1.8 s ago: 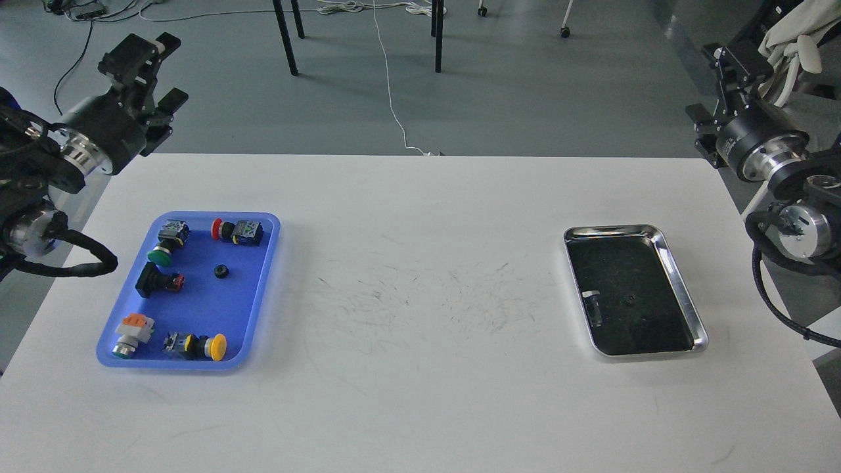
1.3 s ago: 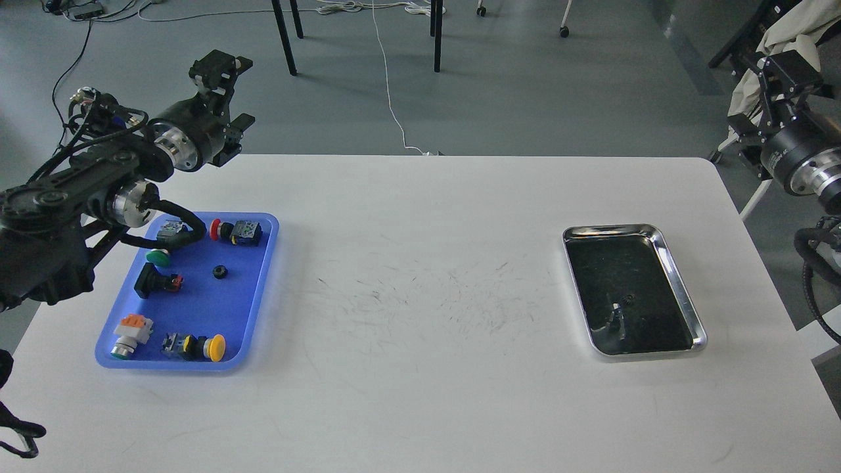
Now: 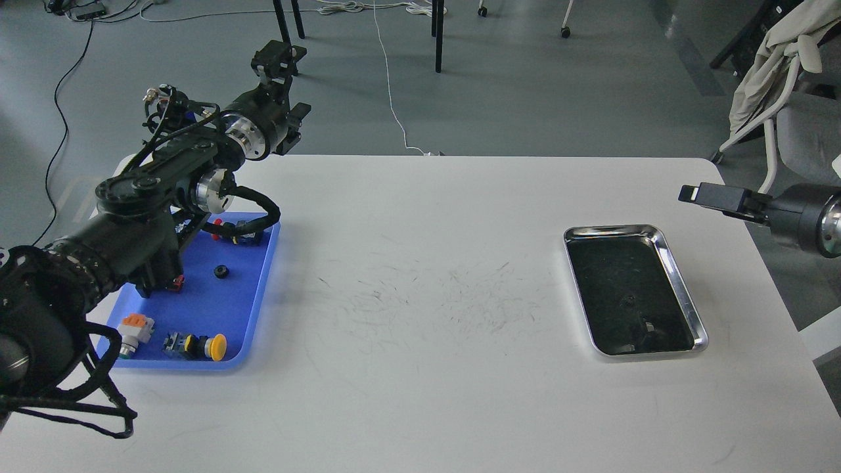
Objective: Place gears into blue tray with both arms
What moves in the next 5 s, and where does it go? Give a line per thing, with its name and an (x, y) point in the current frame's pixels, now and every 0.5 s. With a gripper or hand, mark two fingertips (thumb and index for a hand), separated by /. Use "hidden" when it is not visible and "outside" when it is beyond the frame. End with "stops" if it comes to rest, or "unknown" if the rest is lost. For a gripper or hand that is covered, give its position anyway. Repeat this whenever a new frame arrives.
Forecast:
small black gear: (629, 298) (629, 298) (629, 298) (629, 298) (629, 298) (629, 298) (629, 298) hidden hidden (629, 298) (627, 279)
hand on the left: (309, 108)/(305, 51) (306, 108)/(298, 51) (299, 108)/(284, 51) (289, 111)/(273, 55) (279, 114)/(262, 59) (275, 112)/(256, 58) stops
hand on the right: (703, 187)/(681, 194) (698, 226)/(665, 246) (682, 251)/(649, 283) (660, 264)/(633, 297) (636, 275)/(615, 303) (639, 275)/(613, 307) (643, 279)/(617, 306) (634, 282)/(612, 308) (631, 285)/(615, 307) (634, 289)/(623, 304) (631, 272)/(622, 283)
robot's left gripper: (296, 54)/(302, 106) (288, 53)/(300, 105) (275, 50)/(293, 102) (262, 58)/(282, 108) (253, 61)/(273, 111) (249, 59)/(269, 109) stops
robot's right gripper: (684, 190)/(725, 205) (665, 245)/(710, 232) (641, 288)/(677, 258) (633, 293)/(664, 264) (618, 307)/(647, 278) (613, 314)/(638, 285) (625, 310)/(647, 285) (609, 312)/(627, 289) (622, 312)/(636, 293) (630, 307)/(635, 298) (634, 303)/(635, 302)

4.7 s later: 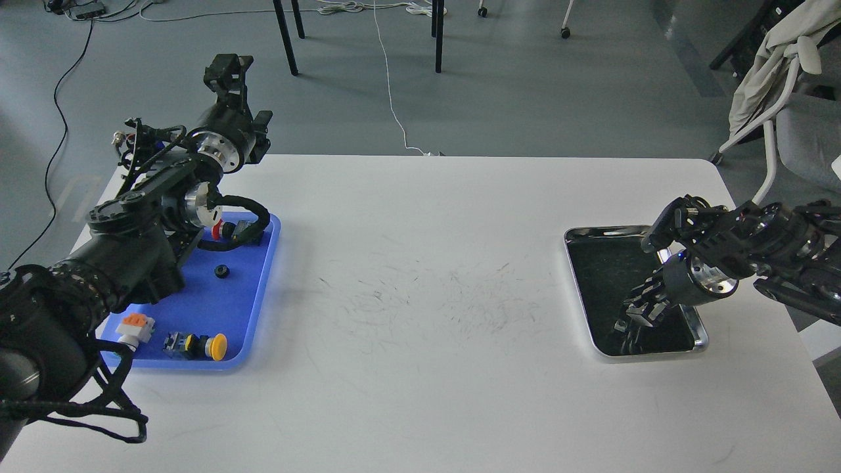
small black gear: (629, 298) (624, 260) (539, 179) (442, 167) (406, 195) (402, 235) (405, 265) (420, 269) (402, 297) (402, 303) (392, 296)
hand on the left: (271, 113)/(252, 59) (271, 113)/(252, 59) (237, 104)/(217, 50) (207, 96)/(184, 40) (186, 87)/(161, 29) (175, 80)/(148, 20) (164, 73)/(136, 11) (156, 65)/(128, 2) (147, 61)/(116, 0) stops
hand on the right: (633, 292)/(624, 304) (628, 254)/(620, 263) (545, 171)/(535, 182) (445, 158)/(437, 170) (409, 188)/(401, 203) (403, 227)/(398, 243) (406, 257)/(400, 273) (421, 261)/(415, 277) (403, 288)/(398, 305) (406, 291)/(399, 311) (413, 241)/(388, 276)
robot's left gripper: (244, 62)/(264, 111) (244, 62)/(264, 112) (210, 52)/(233, 103) (174, 42)/(199, 94) (150, 31)/(178, 85) (135, 24)/(164, 79) (122, 13)/(152, 69) (116, 3)/(147, 61) (108, 0)/(139, 59) outside/(133, 57) outside/(131, 57)
robot's right gripper: (635, 307)/(636, 306) (629, 260)/(629, 260) (549, 184)/(549, 184) (443, 168)/(443, 168) (406, 200)/(406, 200) (405, 229)/(405, 228) (405, 275)/(405, 275) (421, 274)/(421, 274) (402, 306)/(403, 306) (404, 323)/(410, 298) (395, 294)/(411, 257)

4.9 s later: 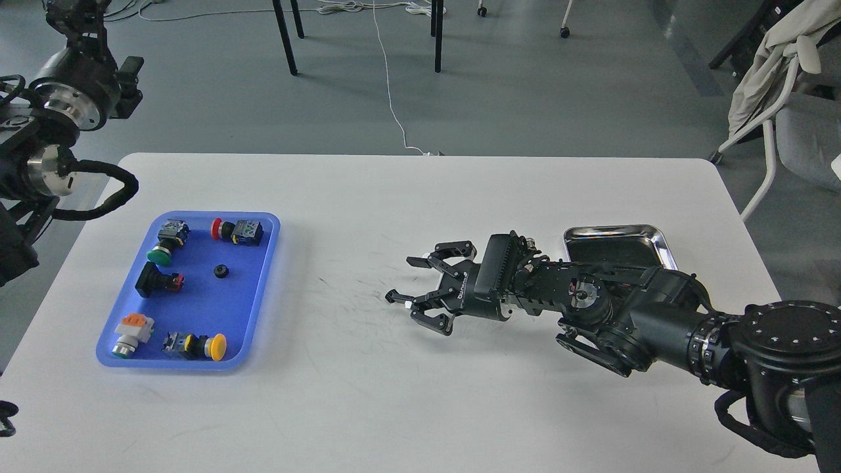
hand on the left: (141, 59)/(109, 0) (153, 66)/(129, 1) (174, 94)/(162, 33) (180, 123)/(179, 67) (183, 139)/(197, 93) (201, 153)/(224, 120) (233, 168)/(270, 165) (283, 187)/(322, 203) (338, 208)/(375, 240) (381, 245)/(413, 280) (404, 269)/(430, 305)
hand on the right: (409, 260)/(388, 297) (432, 150)/(392, 173) (524, 89)/(486, 70) (606, 102)/(586, 67) (621, 143)/(617, 96) (614, 173)/(619, 121) (602, 172)/(615, 119) (598, 162)/(616, 108) (597, 149)/(620, 94) (601, 130)/(624, 72) (604, 120)/(629, 61)
robot's left gripper: outside/(132, 57) (118, 4)/(143, 63) (152, 31)/(168, 88) (171, 69)/(174, 122) (212, 105)/(199, 146) (208, 109)/(191, 147) (260, 156)/(228, 169) (318, 209)/(281, 189) (377, 235)/(342, 207) (423, 284)/(394, 253) (436, 308)/(413, 276)
robot's right gripper: (396, 302)/(410, 266) (390, 178)/(427, 153) (465, 70)/(502, 84) (593, 66)/(610, 103) (630, 90)/(628, 136) (621, 121)/(615, 170) (619, 116)/(604, 166) (612, 115)/(598, 164) (622, 93)/(599, 143) (627, 67)/(603, 119) (633, 60)/(608, 113)

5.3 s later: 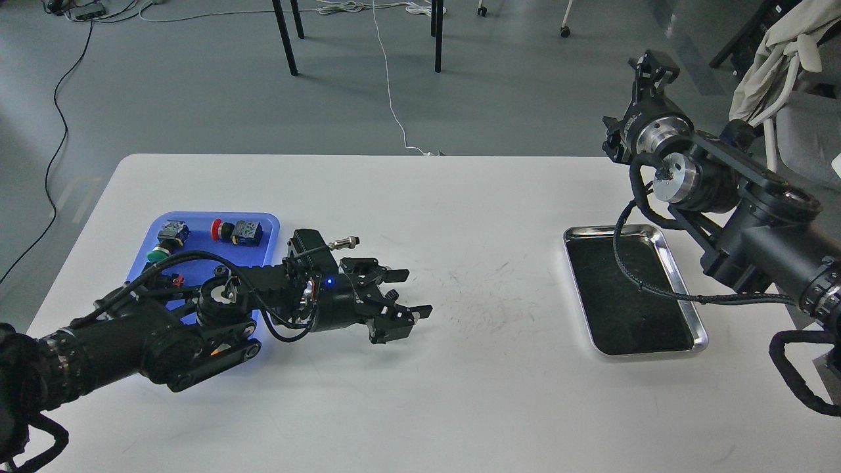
small black gear: (392, 296) (392, 296) (392, 296) (392, 296) (392, 296) (392, 296) (391, 296) (350, 257) (274, 224) (225, 242) (215, 271)
hand on the left: (407, 275)/(430, 310) (391, 269)/(415, 304) (382, 271)/(406, 304) (384, 278)/(405, 308) (385, 283)/(400, 308) (387, 286)/(396, 304) (389, 289)/(392, 301) (349, 251)/(352, 262) (273, 219)/(277, 228) (223, 237)/(228, 246) (213, 266)/(219, 275)
hand on the right: (605, 120)/(631, 62) (603, 121)/(628, 62) (602, 121)/(627, 62) (603, 122)/(628, 63) (603, 125)/(628, 66) (605, 127)/(630, 69) (605, 131)/(629, 73) (603, 135)/(625, 77) (600, 140)/(621, 84) (598, 147)/(617, 90) (597, 150)/(614, 93)
robot's left gripper: (431, 311)/(409, 279) (408, 304)/(385, 274) (405, 304)/(382, 274) (405, 316)/(386, 288) (400, 309)/(387, 290) (399, 306)/(390, 293) (392, 300)/(389, 296) (372, 281)/(369, 277) (274, 213)/(270, 210) (221, 257)/(217, 254) (217, 271)/(212, 269)
robot's right gripper: (633, 61)/(608, 113) (630, 62)/(606, 114) (630, 63)/(606, 115) (631, 62)/(607, 114) (632, 66)/(608, 118) (632, 68)/(608, 120) (632, 73)/(609, 124) (630, 79)/(608, 130) (625, 84)/(605, 135) (622, 88)/(602, 139) (618, 93)/(601, 144)

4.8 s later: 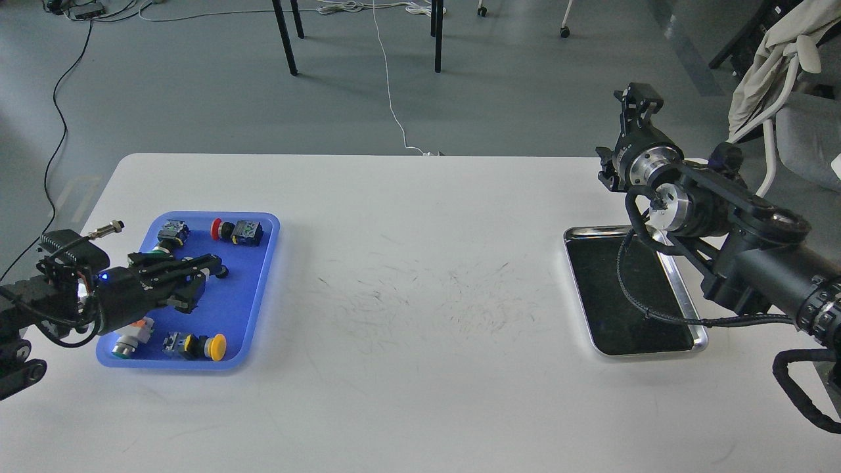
small black gear: (215, 264) (215, 282) (212, 295) (211, 306) stops
hand on the left: (212, 259)/(218, 268) (212, 276)/(218, 284) (207, 290)/(215, 297) (203, 300)/(214, 306) (201, 291)/(217, 298) (177, 267)/(197, 274) (143, 213)/(166, 211) (113, 180)/(138, 147) (151, 135)/(157, 92) (182, 127)/(165, 71) (191, 138)/(168, 81)
hand on the right: (598, 150)/(615, 93) (596, 150)/(613, 93) (596, 149)/(613, 92) (595, 148)/(612, 92) (594, 147)/(611, 92) (595, 151)/(612, 94) (610, 146)/(632, 89) (616, 146)/(643, 89) (602, 141)/(627, 84) (578, 138)/(608, 81) (580, 134)/(614, 80)
robot's left gripper: (218, 265)/(213, 262) (217, 278)/(212, 277) (212, 297)/(205, 296) (214, 304)/(204, 302) (220, 298)/(204, 294) (189, 268)/(170, 264) (172, 226)/(141, 237) (126, 139)/(107, 170) (151, 87)/(150, 131) (161, 71)/(181, 123) (162, 88)/(188, 140)
robot's right gripper: (619, 93)/(601, 144) (616, 93)/(599, 144) (616, 92)/(599, 143) (616, 92)/(598, 143) (615, 92)/(598, 143) (615, 93)/(598, 144) (633, 91)/(615, 142) (644, 89)/(619, 140) (628, 82)/(604, 135) (607, 84)/(577, 133) (611, 81)/(572, 125)

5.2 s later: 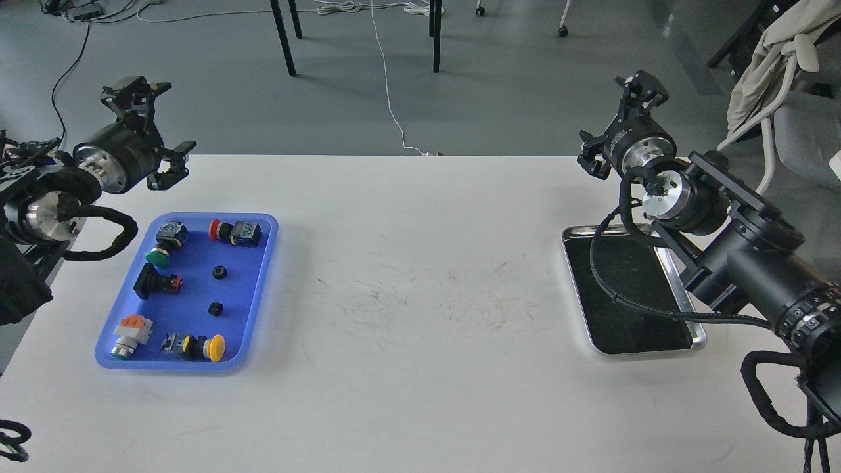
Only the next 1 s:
hand on the right: (581, 133)/(616, 79) (569, 119)/(614, 69) (574, 117)/(619, 66)
robot's right gripper: (618, 82)/(584, 130) (611, 73)/(570, 117) (619, 65)/(578, 111)

